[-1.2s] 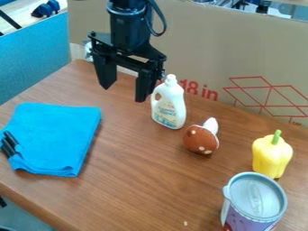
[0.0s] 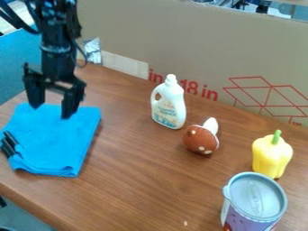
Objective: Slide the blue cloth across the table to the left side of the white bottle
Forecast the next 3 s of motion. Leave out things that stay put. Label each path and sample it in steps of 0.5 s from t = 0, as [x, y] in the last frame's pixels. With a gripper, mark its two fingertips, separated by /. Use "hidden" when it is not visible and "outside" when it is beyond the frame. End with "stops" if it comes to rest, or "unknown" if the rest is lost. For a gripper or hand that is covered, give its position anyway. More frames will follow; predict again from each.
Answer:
blue cloth: [52, 138] [52, 138] [52, 130] [76, 116] [100, 103] [110, 104] [112, 104]
black robot gripper: [35, 108]/[65, 119] [28, 131]/[59, 141] [33, 126]/[64, 136] [60, 113]/[87, 122] [87, 99]/[110, 109] [99, 78]/[125, 86] [82, 45]/[113, 54]

